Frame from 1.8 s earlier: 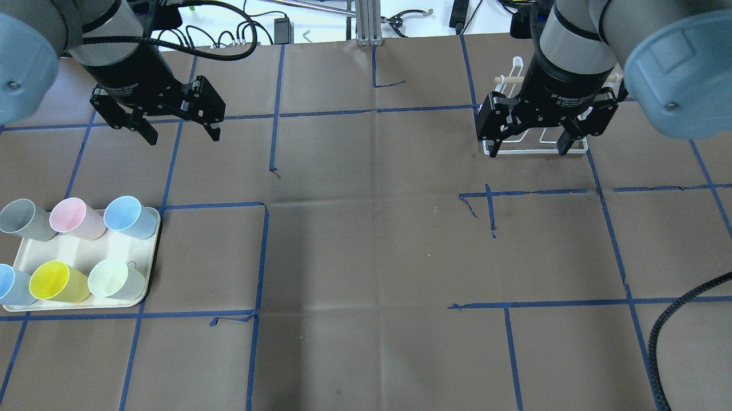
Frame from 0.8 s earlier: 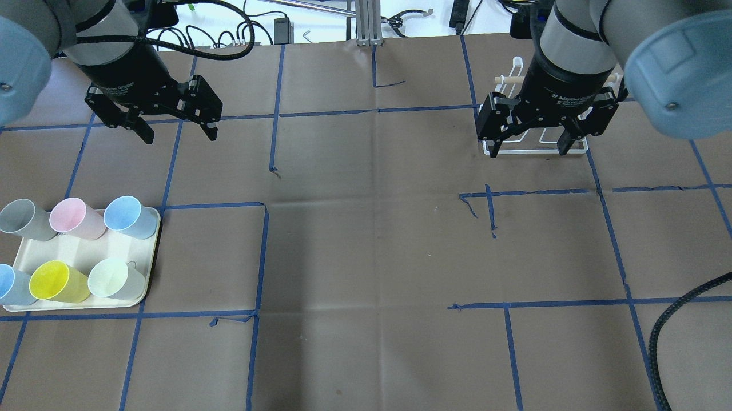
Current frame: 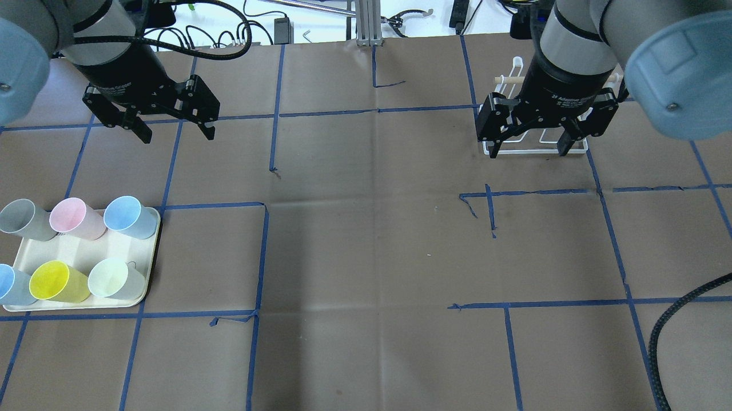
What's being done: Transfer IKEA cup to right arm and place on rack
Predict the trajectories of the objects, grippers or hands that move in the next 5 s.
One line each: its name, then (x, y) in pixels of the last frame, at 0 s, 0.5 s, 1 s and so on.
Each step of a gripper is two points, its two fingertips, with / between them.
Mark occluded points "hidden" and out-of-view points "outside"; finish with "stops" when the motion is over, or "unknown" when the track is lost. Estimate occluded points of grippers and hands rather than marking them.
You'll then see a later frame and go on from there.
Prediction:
light blue cup: (130, 218) (130, 218) (130, 218) (130, 218) (130, 218) (130, 218) (130, 218) (130, 218) (128, 220) (105, 196) (78, 165)
robot's left gripper: (152, 139)/(210, 136) (127, 138)/(183, 134) (73, 144)/(129, 140) (54, 159)/(106, 156) (91, 174)/(136, 174) (115, 199)/(156, 199) (114, 219)/(154, 217) (114, 229)/(153, 226) (129, 228)/(151, 226) (134, 209)/(136, 209) (99, 171)/(100, 171)
robot's right gripper: (493, 154)/(556, 152) (493, 154)/(556, 153) (493, 154)/(556, 153) (493, 154)/(555, 153) (493, 151)/(555, 150) (489, 143)/(551, 143) (480, 143)/(541, 145) (463, 149)/(522, 163) (420, 117)/(471, 142) (380, 101)/(419, 138) (358, 82)/(389, 129)

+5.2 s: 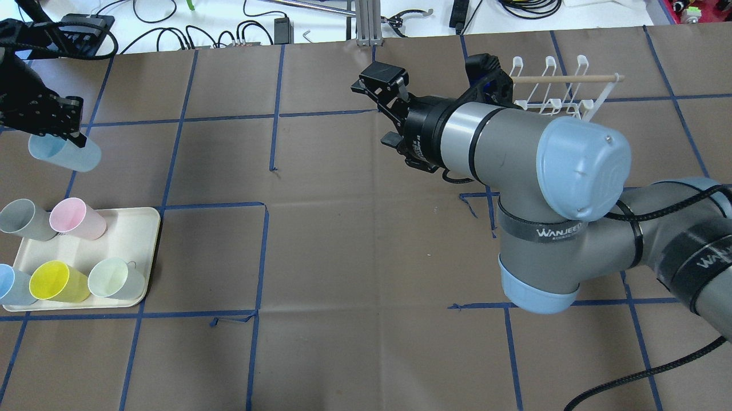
light blue cup: (65, 151) (120, 108) (170, 79) (212, 83) (253, 87) (289, 97) (314, 109) (328, 115) (334, 118) stops
robot's left gripper: (83, 146)/(84, 146) (119, 107)/(121, 107) (183, 61)/(184, 61) (226, 44)/(227, 44) (265, 80)/(266, 80) (298, 119)/(299, 120) (321, 129)/(322, 130) (336, 135)/(337, 136) stops
robot's right gripper: (358, 86)/(384, 135) (372, 100)/(394, 147) (384, 103)/(402, 151) (388, 108)/(401, 156) (387, 112)/(400, 159) (391, 111)/(403, 160) (397, 109)/(405, 160) (386, 97)/(395, 149) (371, 97)/(382, 147) (359, 91)/(371, 140) (354, 86)/(367, 134)

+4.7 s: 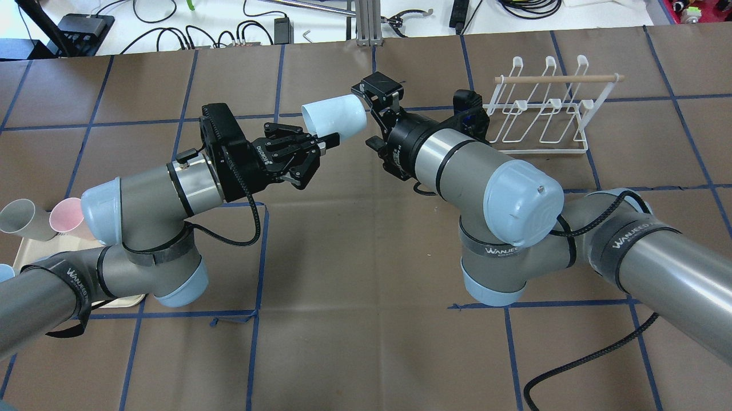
light blue cup: (335, 119) (335, 119) (335, 119) (335, 119) (335, 119) (335, 119) (335, 119) (335, 119) (339, 114) (374, 76) (417, 41)
robot's left gripper: (338, 136)/(339, 137) (338, 136)/(339, 137) (338, 136)/(339, 137) (338, 136)/(339, 137) (338, 136)/(339, 137) (338, 136)/(339, 137) (335, 131)/(337, 134) (324, 119)/(340, 138) (297, 106)/(324, 137) (241, 87)/(272, 112) (194, 51)/(231, 61)
robot's right gripper: (357, 89)/(370, 138) (350, 87)/(363, 135) (344, 92)/(358, 140) (337, 96)/(352, 143) (335, 96)/(349, 140) (334, 102)/(345, 136) (333, 102)/(345, 136) (333, 100)/(345, 134) (338, 95)/(349, 129) (371, 56)/(380, 92) (414, 14)/(431, 45)

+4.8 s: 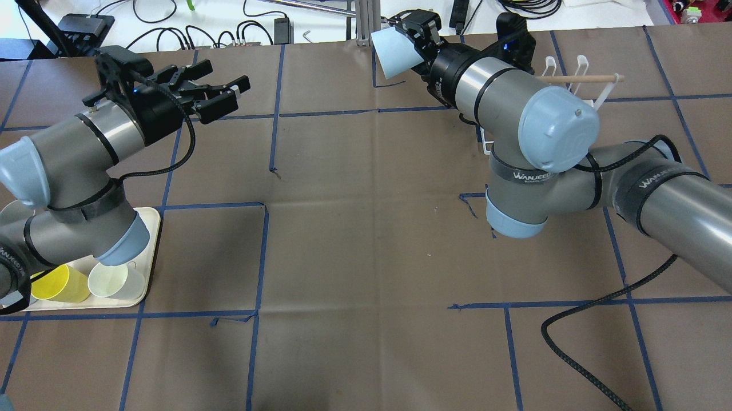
light blue cup: (400, 49) (444, 30) (491, 24) (503, 32) (514, 40) (526, 48) (519, 64) (510, 76) stops
robot's left gripper: (213, 65)/(248, 80) (178, 49)/(220, 52) (180, 64)/(227, 63) (169, 116)/(221, 109) (152, 149)/(210, 139) (110, 184)/(171, 174) (31, 227)/(90, 218) (30, 245)/(83, 239) (73, 259)/(120, 254) (98, 277)/(143, 272) (107, 285)/(149, 280)
robot's right gripper: (401, 27)/(413, 61) (441, 5)/(465, 28) (482, 3)/(515, 11) outside/(542, 1) (519, 14)/(550, 14) (514, 38)/(545, 38) (507, 46)/(537, 45) (502, 44)/(544, 44) (506, 31)/(550, 30) outside/(539, 2) (454, 11)/(489, 46)

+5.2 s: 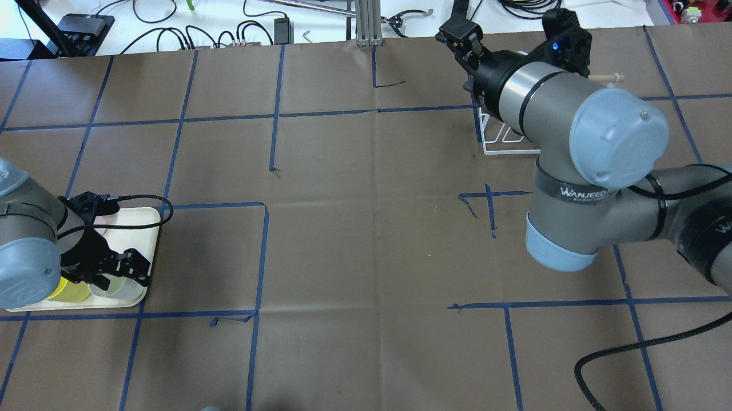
off-white cup: (117, 280) (105, 273) (91, 264) (50, 217) (48, 165) (94, 91) (143, 41) (190, 20) (241, 39) (283, 63) (309, 79)
robot's left gripper: (110, 285)/(146, 282) (119, 286)/(128, 285) (105, 263)/(106, 262) (61, 211)/(62, 211) (53, 162)/(54, 161) (102, 87)/(104, 87) (138, 27)/(139, 27) (193, 30)/(194, 30) (242, 56)/(243, 57) (282, 79)/(283, 80) (313, 103)/(313, 104)
robot's right gripper: (442, 36)/(467, 81) (437, 73)/(454, 122) (436, 75)/(450, 126) (431, 73)/(446, 124) (418, 66)/(430, 118) (415, 65)/(425, 115) (416, 64)/(425, 114) (416, 62)/(426, 112) (418, 69)/(425, 119) (412, 79)/(416, 129) (400, 86)/(406, 136)

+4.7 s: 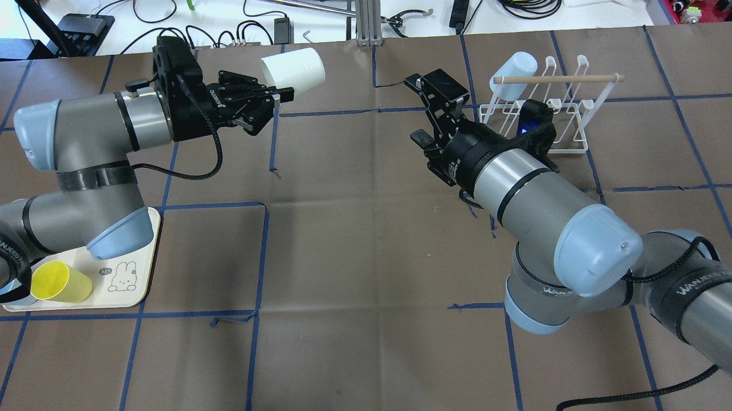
off-white cup: (293, 72) (316, 83) (334, 93) (339, 95) stops
robot's left gripper: (292, 90)/(293, 91) (319, 105)/(319, 106) (334, 114)/(335, 115) (338, 116)/(338, 117) (338, 116)/(339, 117) (338, 116)/(339, 117) (338, 116)/(339, 117) (338, 116)/(339, 117) (338, 116)/(339, 117) (338, 115)/(338, 117) (335, 110)/(340, 117)
robot's right gripper: (410, 80)/(415, 130) (396, 89)/(402, 138) (381, 81)/(386, 131) (366, 77)/(372, 125) (360, 71)/(367, 120) (343, 72)/(352, 118) (340, 72)/(349, 119) (341, 69)/(350, 116) (342, 68)/(351, 113) (341, 72)/(348, 106) (339, 73)/(346, 107)

